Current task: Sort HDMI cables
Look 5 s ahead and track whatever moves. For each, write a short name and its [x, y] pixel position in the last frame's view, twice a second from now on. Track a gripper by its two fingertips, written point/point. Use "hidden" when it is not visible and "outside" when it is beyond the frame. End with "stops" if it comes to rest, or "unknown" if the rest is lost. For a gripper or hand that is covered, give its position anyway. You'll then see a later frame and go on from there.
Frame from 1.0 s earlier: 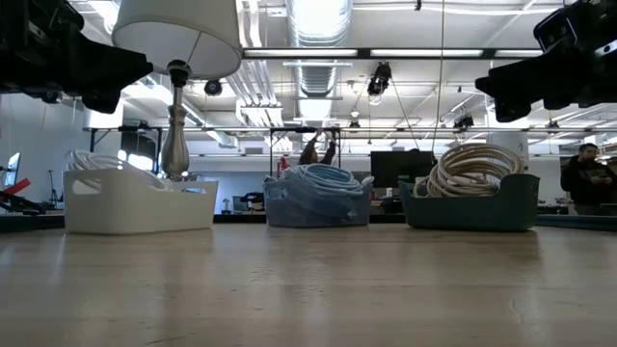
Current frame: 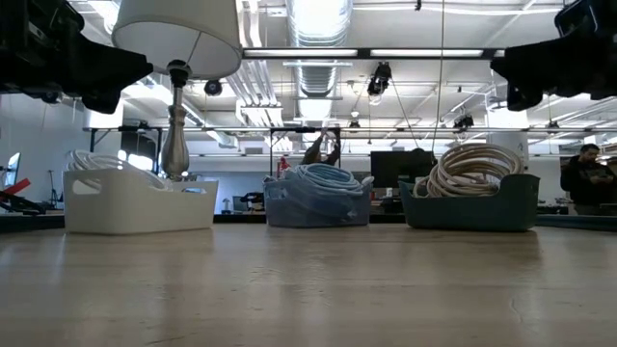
robot's right gripper: [504, 55]/[492, 63] [506, 77]/[493, 85] [503, 89]/[492, 95] stops

